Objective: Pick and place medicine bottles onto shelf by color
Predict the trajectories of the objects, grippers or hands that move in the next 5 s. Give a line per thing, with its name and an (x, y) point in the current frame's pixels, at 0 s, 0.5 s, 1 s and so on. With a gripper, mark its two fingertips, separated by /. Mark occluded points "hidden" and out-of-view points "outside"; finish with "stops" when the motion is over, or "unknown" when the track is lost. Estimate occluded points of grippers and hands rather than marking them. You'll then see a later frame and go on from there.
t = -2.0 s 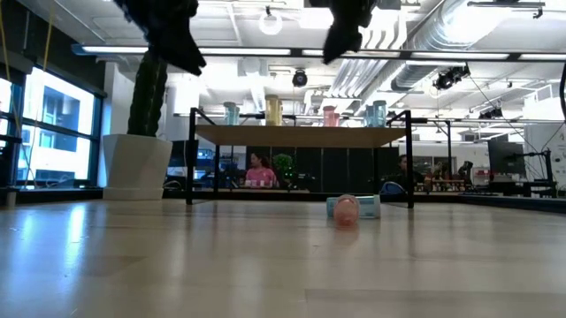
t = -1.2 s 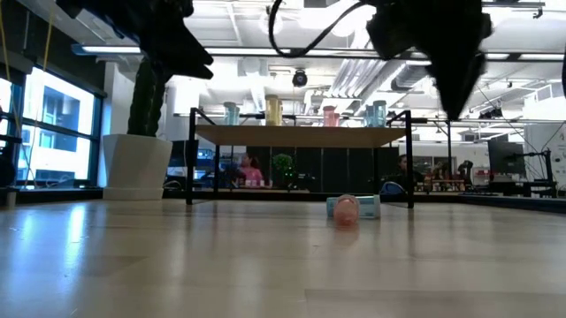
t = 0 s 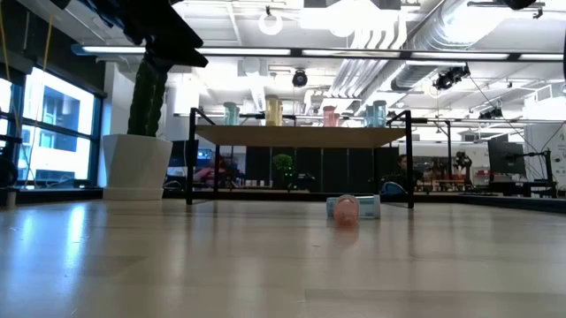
pink medicine bottle: hidden hidden hidden hidden hidden hidden hidden hidden hidden (380, 48) (343, 78)
robot's right gripper: outside outside outside outside outside outside outside outside (375, 69)/(384, 75) (380, 42)/(388, 44) (334, 63)/(342, 66)

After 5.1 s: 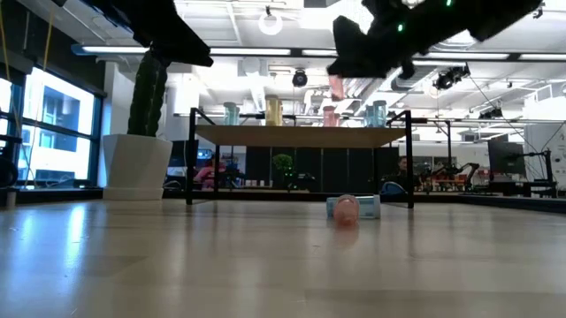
pink medicine bottle: (335, 84) (328, 102) (329, 110) (331, 114) (332, 114) stops
robot's right gripper: (329, 70)/(336, 72) (322, 81)/(329, 82) (323, 105)/(330, 106) (324, 106)/(331, 107) (325, 106)/(336, 107) (324, 106)/(335, 107) (321, 105)/(335, 107) (323, 89)/(338, 92) (324, 57)/(338, 59) (324, 53)/(329, 58) (342, 94)/(344, 97)

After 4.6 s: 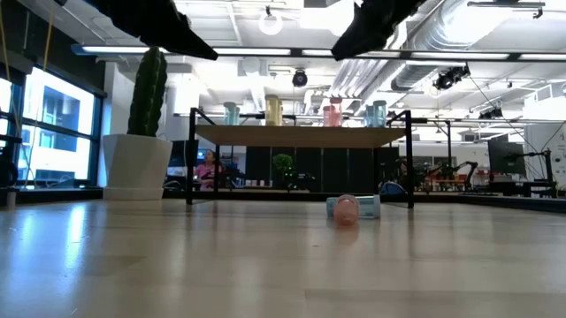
robot's left gripper: (217, 57)/(213, 55) (218, 56)/(214, 54) (218, 56)/(214, 54) (218, 56)/(214, 54) (218, 56)/(214, 54) (198, 81)/(194, 73) (132, 100)/(122, 82) outside outside outside outside
robot's right gripper: (330, 55)/(333, 60) (338, 98)/(340, 102) (335, 115)/(338, 116) (332, 114)/(336, 115) (329, 110)/(332, 112) (339, 106)/(340, 111) (351, 119)/(350, 125) (354, 120)/(352, 126) (347, 116)/(344, 121) (337, 108)/(335, 115) (337, 107)/(335, 115)

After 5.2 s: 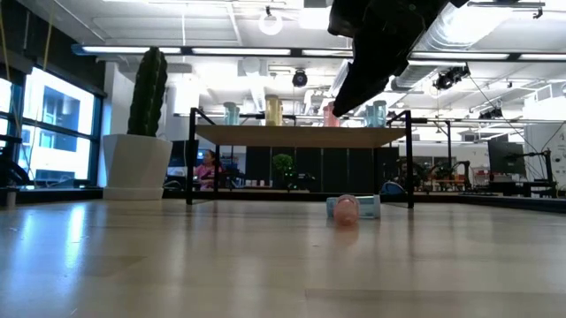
green medicine bottle: hidden hidden hidden (55, 178) (224, 76) (281, 16) (291, 3) stops
robot's left gripper: outside outside outside (59, 209)/(52, 199) (251, 103)/(254, 84) (298, 45)/(301, 27) (308, 15)/outside stops
robot's right gripper: (337, 107)/(335, 115) (337, 107)/(335, 115) (336, 107)/(335, 114) (338, 89)/(328, 98) (347, 32)/(323, 43) (309, 1)/outside (302, 21)/outside (297, 11)/outside (292, 9)/outside (289, 2)/outside (289, 2)/outside

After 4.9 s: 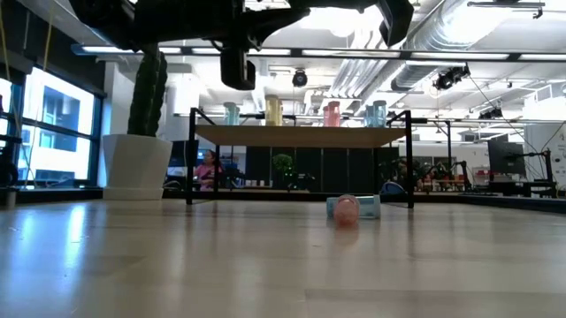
green medicine bottle: (294, 1) (297, 2) (303, 15) (309, 33) (307, 50) (305, 67) stops
robot's left gripper: (308, 11)/outside (308, 26)/outside (299, 34)/(292, 1) (297, 27)/(285, 3) (291, 64)/(277, 48) (296, 67)/(284, 52) (296, 70)/(285, 56) (295, 69)/(288, 60) (294, 65)/(288, 56) stops
robot's right gripper: (289, 2)/outside (289, 2)/outside (290, 5)/outside (301, 27)/(301, 29) (291, 47)/(294, 54) (290, 57)/(294, 65) (288, 63)/(291, 71) (288, 64)/(292, 72) (289, 64)/(292, 71) (289, 64)/(295, 76) (294, 66)/(298, 78)

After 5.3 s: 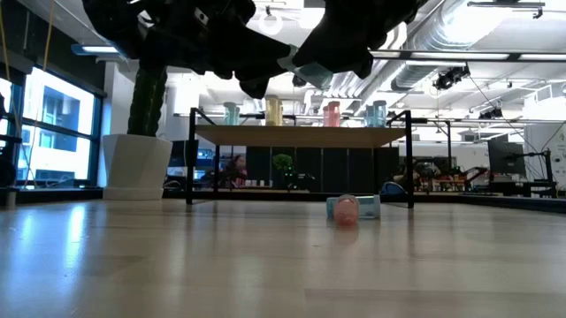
green medicine bottle: (306, 68) (293, 88) (266, 96) (232, 87) (223, 97) (224, 110) stops
robot's left gripper: (295, 64)/(289, 56) (293, 82)/(289, 75) (263, 91)/(262, 89) (230, 65)/(230, 65) (218, 83)/(219, 82) (222, 97)/(223, 97) (223, 98)/(224, 98) (224, 97)/(226, 97) (224, 97)/(226, 97) (223, 96)/(226, 96) (218, 78)/(221, 77)
robot's right gripper: (295, 65)/(299, 77) (309, 57)/(313, 69) (319, 41)/(322, 53) (321, 59)/(324, 68) (323, 62)/(325, 71) stops

